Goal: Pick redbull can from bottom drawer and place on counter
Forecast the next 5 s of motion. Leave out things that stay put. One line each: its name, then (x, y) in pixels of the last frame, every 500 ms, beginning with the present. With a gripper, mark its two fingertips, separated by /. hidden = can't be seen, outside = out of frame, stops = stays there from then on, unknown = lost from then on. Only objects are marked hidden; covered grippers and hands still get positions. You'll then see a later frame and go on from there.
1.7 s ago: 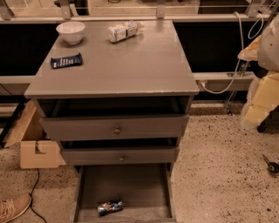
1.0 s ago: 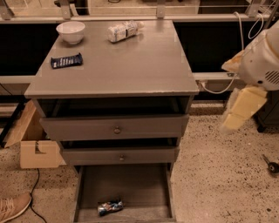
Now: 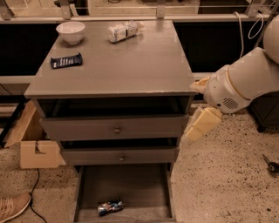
robot gripper: (185, 141)/(190, 87) (177, 163)/(181, 109) (170, 178)/(173, 127) (163, 191)/(165, 142) (156, 203)/(158, 156) (144, 208)/(146, 167) (134, 207)/(138, 169) (129, 207)/(132, 171) (124, 209)/(126, 174) (119, 211)/(120, 176) (115, 213)/(114, 180)

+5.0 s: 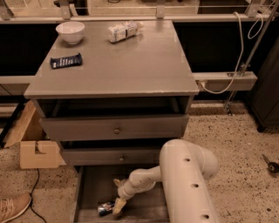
blue and silver Red Bull can: (110, 207) (110, 207) (112, 205) (115, 202) (118, 199) (130, 196) (135, 195) (137, 191) (143, 182) (147, 175) (155, 161)
robot gripper: (115, 213)/(114, 180) (110, 214)/(109, 186) (111, 213)/(110, 189) (114, 210)/(114, 190) (117, 207)/(118, 192) (129, 205)/(129, 189) (133, 203)/(134, 187) (135, 199)/(136, 184) (141, 192)/(142, 175) (145, 184)/(145, 166) (153, 171)/(153, 152)

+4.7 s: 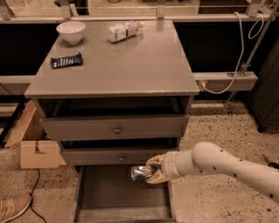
blue and silver Red Bull can: (148, 172) (158, 156) (168, 139) (174, 122) (173, 101) (168, 77) (163, 63) (160, 54) (156, 39) (152, 33) (149, 38)
robot gripper: (146, 181)/(146, 163) (157, 166)/(156, 146) (167, 150)/(166, 128) (173, 133)/(173, 110) (172, 113)/(172, 89) (168, 88)/(168, 65) (163, 75)/(164, 51) (160, 66)/(162, 42) (155, 51)/(158, 29) (150, 44)/(155, 24) (146, 47)/(154, 29)

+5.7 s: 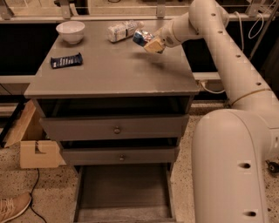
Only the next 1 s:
blue and silver Red Bull can: (149, 41) (147, 49) (149, 51)
robot gripper: (145, 49)/(153, 33) (144, 54)/(158, 30) (150, 54)/(165, 26)

